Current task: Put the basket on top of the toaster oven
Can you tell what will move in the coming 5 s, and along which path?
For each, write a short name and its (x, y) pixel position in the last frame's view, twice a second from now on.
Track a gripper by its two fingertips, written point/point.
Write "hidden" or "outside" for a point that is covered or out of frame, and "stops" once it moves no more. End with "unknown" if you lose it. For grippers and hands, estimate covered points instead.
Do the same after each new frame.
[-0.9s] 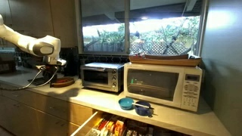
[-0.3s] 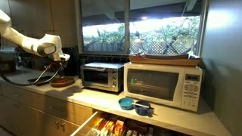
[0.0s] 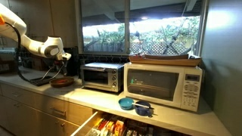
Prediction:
round brown basket: (62, 82) (62, 82) (62, 82) (62, 82) (62, 82) (62, 82) (61, 81) (58, 80) (55, 77) (56, 69) (57, 69)
gripper: (65, 76)/(61, 71) (61, 75)/(56, 70) (63, 80)/(60, 76) (65, 81)/(60, 80) (66, 80)/(61, 79) (67, 83)/(65, 81) (67, 85)/(66, 84) (64, 84)/(64, 84) (61, 78)/(61, 77) (61, 69)/(61, 69) (61, 70)/(61, 70)

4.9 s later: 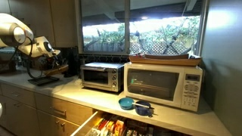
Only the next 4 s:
round brown basket: (56, 70) (61, 65) (66, 61) (72, 56) (77, 52) (83, 52) (93, 54) (97, 56) (99, 57)
gripper: (61, 70)/(61, 70) (64, 66)/(64, 66) (68, 54)/(68, 53) (70, 55)/(70, 54) (75, 55)/(75, 55) (79, 55)/(80, 54) (85, 57)/(86, 57) (90, 59)/(91, 58) (91, 61)/(92, 60)

